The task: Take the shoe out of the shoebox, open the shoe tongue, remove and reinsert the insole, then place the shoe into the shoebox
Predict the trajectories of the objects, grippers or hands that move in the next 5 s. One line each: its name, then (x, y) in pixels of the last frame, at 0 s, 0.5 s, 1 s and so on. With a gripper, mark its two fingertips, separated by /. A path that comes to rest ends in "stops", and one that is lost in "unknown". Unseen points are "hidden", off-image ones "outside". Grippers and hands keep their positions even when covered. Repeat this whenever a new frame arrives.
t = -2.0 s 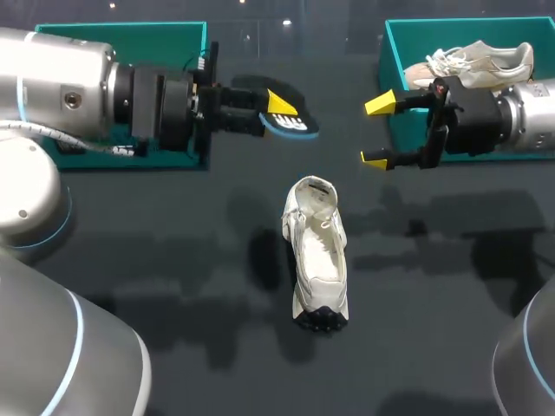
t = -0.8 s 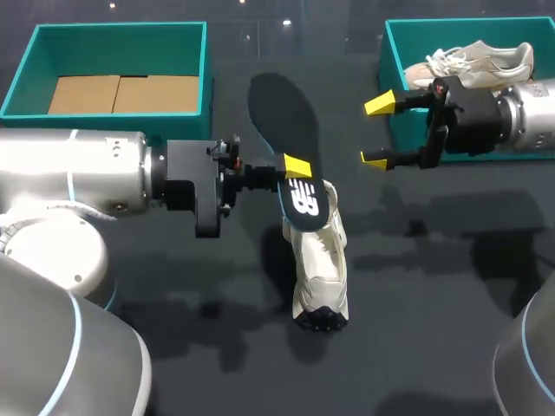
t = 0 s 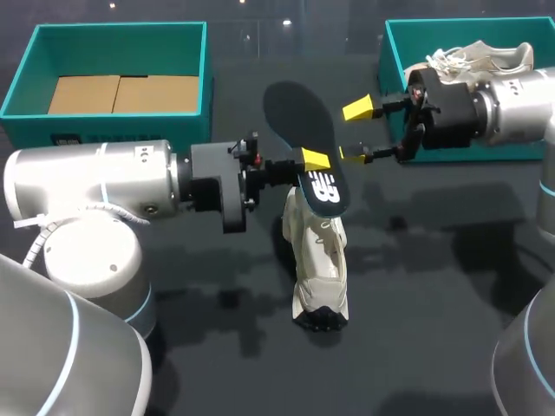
black insole with blue edge: (307, 146) (309, 146) (311, 149) (312, 146) (316, 146) (320, 146) (320, 142) (326, 150) (328, 165) stops
robot's left gripper: (328, 165)/(328, 167) (329, 164)/(329, 166) (334, 168)/(333, 170) (334, 166)/(334, 168) (337, 166)/(337, 168) (342, 165)/(341, 167) (344, 167)/(344, 168) (326, 143)/(318, 173) (290, 131)/(273, 170) (276, 103)/(258, 147) (287, 66)/(252, 107)
robot's right gripper: (343, 117)/(340, 151) (342, 116)/(339, 150) (341, 117)/(338, 149) (330, 120)/(328, 151) (320, 131)/(320, 148) (316, 136)/(316, 146) (317, 140)/(317, 142) (320, 146)/(320, 148) (324, 163)/(324, 165) stops

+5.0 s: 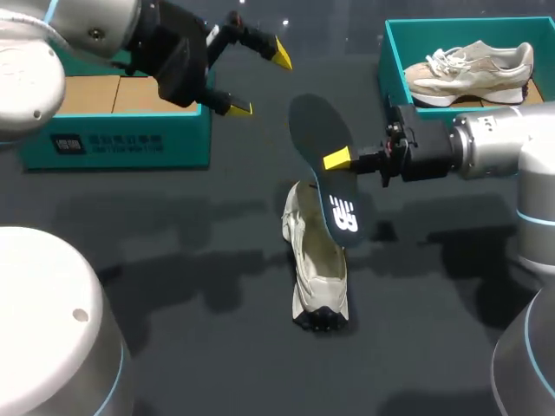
robot's left gripper: (287, 66)/(252, 107) (328, 36)/(284, 79) (358, 36)/(305, 67) (368, 51)/(309, 63) (374, 65)/(317, 66) (356, 70)/(297, 79) (330, 64)/(275, 89) (312, 68)/(268, 104) (289, 79)/(259, 118) (276, 98)/(260, 136) (268, 111)/(261, 148)

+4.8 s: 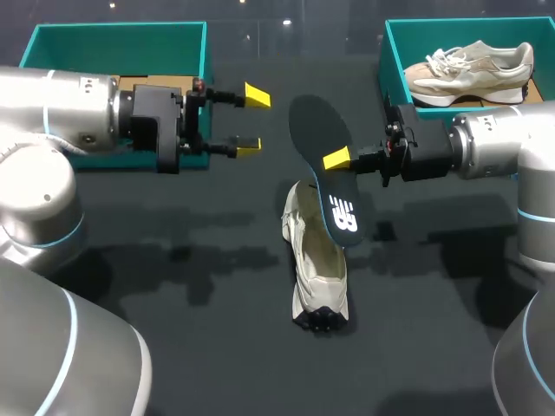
black insole with blue edge: (327, 167) (323, 170) (318, 172) (313, 172) (308, 172) (305, 172) (301, 173) (293, 179) (279, 192) (271, 204) (265, 219)
robot's left gripper: (268, 105)/(260, 143) (277, 118)/(274, 156) (285, 125)/(281, 161) (299, 138)/(296, 161) (308, 141)/(307, 155) (308, 147)/(308, 154) (309, 152)/(309, 154) (298, 155)/(298, 157) (284, 168)/(283, 170) (270, 176)/(270, 178) (281, 197)/(281, 200)
robot's right gripper: (323, 165)/(323, 166) (319, 166)/(319, 168) (316, 168)/(316, 170) (307, 166)/(307, 168) (300, 167)/(300, 169) (297, 167)/(297, 169) (297, 168)/(297, 171) (324, 167)/(326, 189) (335, 166)/(341, 185) (346, 175)/(356, 177) (364, 218)/(374, 200)

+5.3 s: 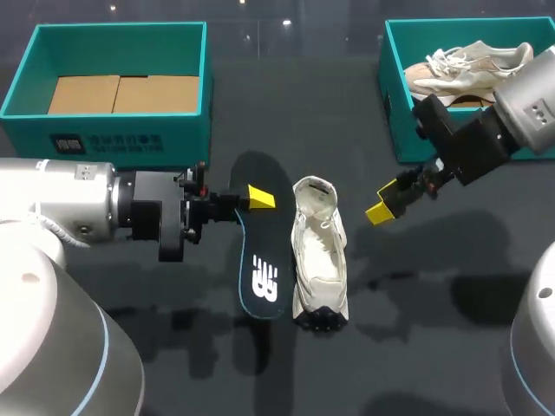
black insole with blue edge: (263, 232) (271, 256) (271, 264) (271, 272) (277, 277) (281, 282) (288, 279) (296, 275) (307, 269) (317, 263) (320, 258)
robot's left gripper: (273, 205)/(272, 208) (285, 231)/(284, 234) (287, 233)/(286, 236) (285, 254)/(284, 257) (292, 262)/(291, 265) (296, 269)/(295, 272) (304, 276)/(303, 279) (311, 269)/(310, 272) (328, 264)/(327, 267) (333, 262)/(333, 266) (336, 262)/(336, 265)
robot's right gripper: (369, 220)/(380, 201) (373, 254)/(380, 218) (372, 267)/(380, 229) (372, 280)/(370, 235) (364, 296)/(361, 251) (362, 286)/(355, 240) stops

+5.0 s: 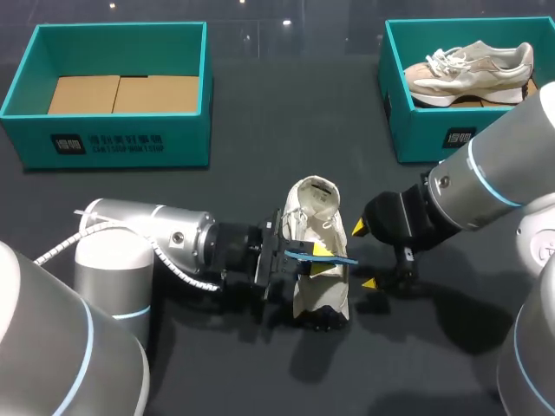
robot's left gripper: (336, 262)/(336, 265) (334, 259)/(333, 262) (331, 257)/(331, 260) (329, 259)/(328, 262) (324, 260)/(324, 263) (328, 256)/(328, 259) (326, 256)/(326, 259) (328, 248)/(328, 261) (335, 249)/(334, 264) (334, 259)/(334, 262) (328, 258)/(328, 261)

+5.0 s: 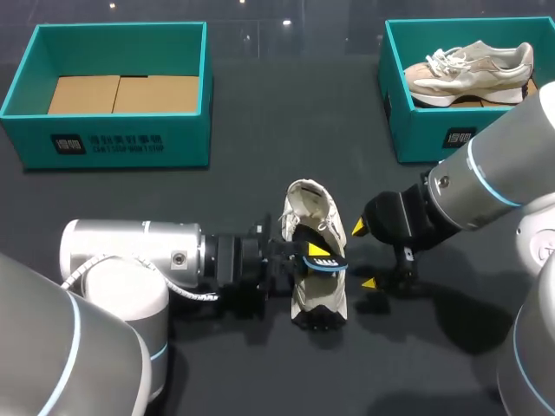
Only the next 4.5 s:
robot's left gripper: (328, 258)/(328, 261) (330, 255)/(330, 258) (335, 248)/(334, 264) (334, 256)/(334, 259) (330, 257)/(330, 260) (331, 252)/(331, 255) (332, 238)/(332, 260) (328, 255)/(328, 262) (322, 256)/(322, 259) (325, 250)/(325, 261)

